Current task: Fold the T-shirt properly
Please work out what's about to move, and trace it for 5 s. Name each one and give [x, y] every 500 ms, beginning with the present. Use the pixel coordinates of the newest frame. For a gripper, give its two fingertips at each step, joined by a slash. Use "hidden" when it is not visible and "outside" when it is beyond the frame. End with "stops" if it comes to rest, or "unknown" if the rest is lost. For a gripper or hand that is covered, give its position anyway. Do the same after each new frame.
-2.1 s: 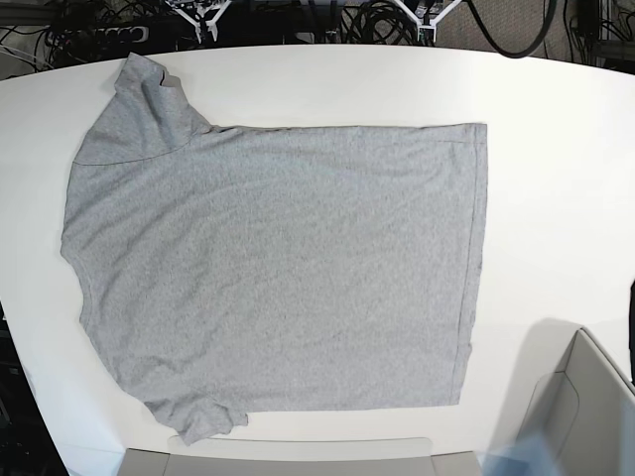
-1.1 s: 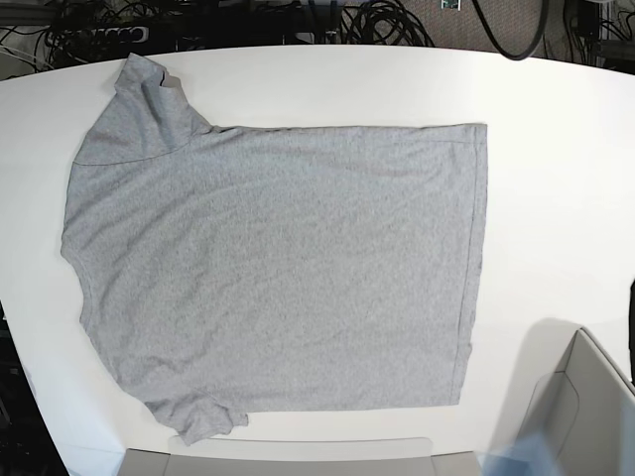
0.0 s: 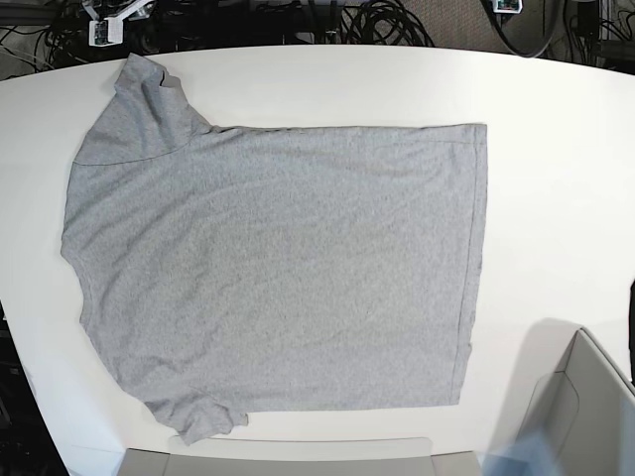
grey T-shirt: [270, 262] [270, 262] [270, 262] [270, 262] [270, 263] [270, 264] [270, 264] [270, 264] [270, 264] [269, 263] [275, 246]
robot's left gripper: [484, 6]/[483, 6] [495, 40]/[494, 39] [479, 62]/[478, 62] [462, 57]/[461, 57] [462, 64]/[459, 64] [483, 124]/[464, 127] [493, 134]/[480, 141] [468, 131]/[455, 136] [457, 143]/[447, 148] [444, 135]/[444, 136] [450, 118]/[449, 118]
robot's right gripper: [145, 56]/[142, 56] [124, 96]/[113, 95] [48, 98]/[30, 97] [113, 94]/[99, 93] [132, 102]/[120, 101] [148, 104]/[136, 102] [149, 104]/[137, 102] [149, 102]/[135, 102] [155, 114]/[141, 113] [143, 117]/[141, 117] [130, 90]/[128, 90]

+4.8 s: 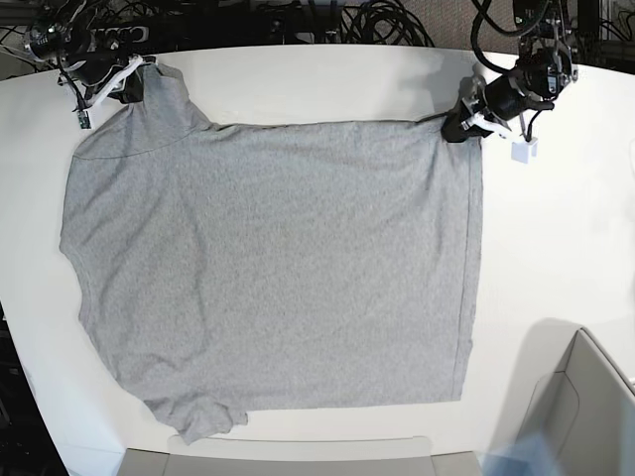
grey T-shirt: [268, 260] [283, 231] [280, 231] [275, 246] [278, 265] [280, 273] [282, 280] [282, 284] stops
robot's left gripper: [445, 127]/[444, 127] [476, 98]/[476, 99] [487, 111]/[487, 112] [462, 143]/[461, 144] [465, 183]/[464, 184] [462, 221]/[461, 222] [462, 250]/[461, 251] [471, 256]/[470, 257] [482, 258]/[470, 267] [471, 269]/[457, 278] [468, 238]/[453, 246]
robot's right gripper: [131, 97]/[129, 97] [113, 74]/[111, 74] [101, 93]/[99, 94] [83, 138]/[81, 139] [95, 189]/[93, 190] [96, 230]/[94, 231] [124, 257]/[123, 258] [130, 274]/[128, 274] [132, 273]/[123, 274] [107, 293]/[89, 290] [77, 187]/[63, 181]

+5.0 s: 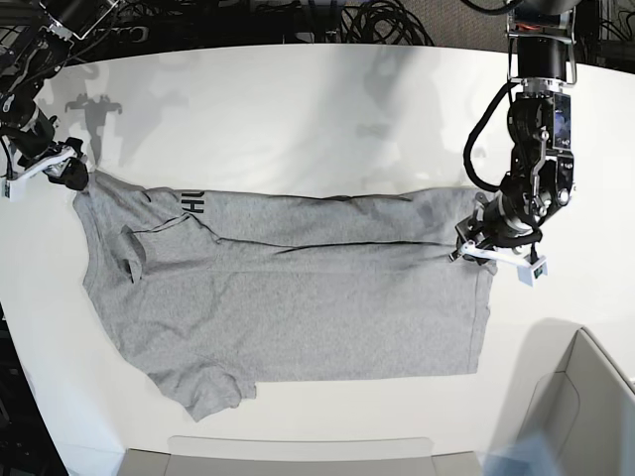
grey T-shirt: [282, 287] [282, 287] [282, 287] [282, 287] [282, 287] [286, 279] [285, 246] [284, 214] [278, 190] [277, 185] [277, 184]
robot's left gripper: [468, 238]/[453, 246] [474, 227]/[460, 236] [497, 186]/[486, 200] [489, 202]/[480, 217] [453, 210]/[452, 211] [471, 196]/[470, 197] [479, 159]/[478, 160] [479, 113]/[478, 114] [478, 87]/[477, 88] [499, 71]/[484, 77] [543, 75]/[531, 83]
robot's right gripper: [77, 187]/[63, 181] [98, 193]/[87, 186] [91, 194]/[79, 187] [100, 206]/[86, 200] [95, 211]/[94, 211] [73, 196]/[72, 195] [63, 168]/[62, 168] [63, 112]/[62, 112] [52, 85]/[51, 85] [54, 87]/[49, 86] [34, 93]/[26, 92]

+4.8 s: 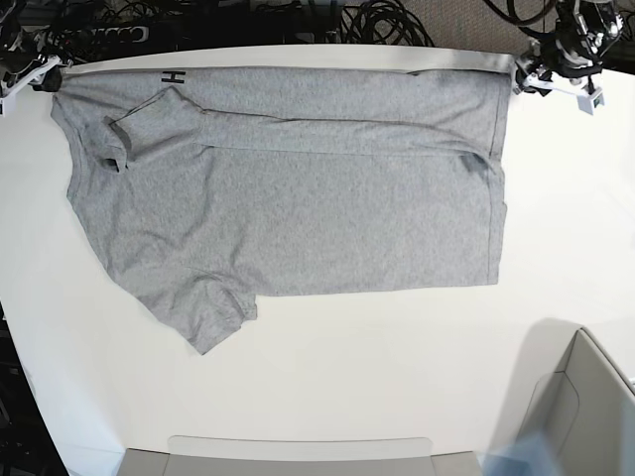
robot's left gripper: [527, 73]/[515, 81] [543, 101]/[529, 107] [473, 112]/[456, 112] [449, 129]/[433, 129] [460, 156]/[445, 159] [488, 139]/[474, 144] [496, 203]/[481, 208] [492, 207]/[478, 212] [493, 206]/[479, 212] [490, 206]/[475, 212] [476, 212]/[459, 216]
robot's right gripper: [50, 90]/[42, 89] [14, 111]/[5, 110] [48, 132]/[39, 132] [49, 133]/[39, 132] [47, 141]/[37, 141] [59, 192]/[49, 193] [87, 283]/[77, 285] [144, 267]/[136, 267] [119, 205]/[110, 206] [106, 292]/[91, 293] [122, 276]/[106, 275]

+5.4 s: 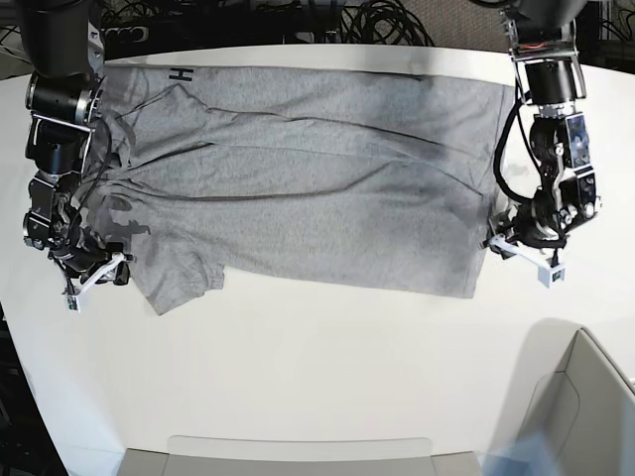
grey T-shirt: [277, 177] [277, 177] [277, 177] [278, 177] [279, 177] [279, 177] [279, 181] [278, 196] [281, 197] [284, 181] [285, 162]
robot's left gripper: [499, 232]/[480, 238] [516, 244]/[497, 250] [513, 276]/[494, 281] [490, 271]/[471, 276] [472, 273]/[453, 278] [449, 273]/[441, 273] [458, 278]/[456, 278] [477, 296]/[475, 296] [506, 277]/[505, 278] [509, 248]/[507, 248] [503, 211]/[501, 212]
robot's right gripper: [123, 280]/[106, 278] [146, 281]/[129, 280] [151, 282]/[134, 281] [160, 283]/[143, 282] [175, 283]/[157, 284] [179, 285]/[172, 285] [178, 320]/[177, 320] [180, 365]/[178, 365] [171, 344]/[169, 345] [140, 308]/[138, 309] [117, 258]/[115, 259]

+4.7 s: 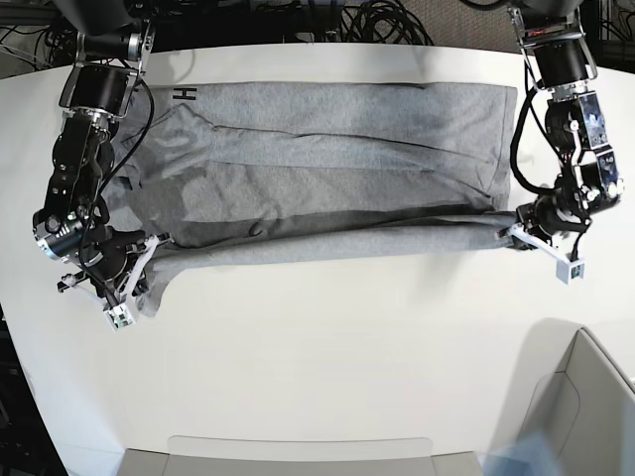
grey T-shirt: [285, 173] [285, 155] [281, 151] [277, 146] [275, 143] [275, 143] [274, 143] [277, 146] stops
robot's left gripper: [508, 236]/[506, 237] [501, 193]/[498, 193] [496, 166]/[494, 165] [495, 144]/[492, 144] [496, 130]/[483, 129] [526, 140]/[514, 140] [470, 162]/[463, 162] [494, 164]/[488, 165] [506, 174]/[499, 175] [526, 151]/[505, 154] [521, 145]/[503, 147]
robot's right gripper: [138, 289]/[136, 290] [104, 236]/[102, 237] [86, 174]/[84, 174] [97, 148]/[95, 149] [104, 140]/[101, 141] [84, 147]/[65, 151] [164, 188]/[155, 192] [161, 181]/[155, 183] [147, 185]/[140, 187] stops

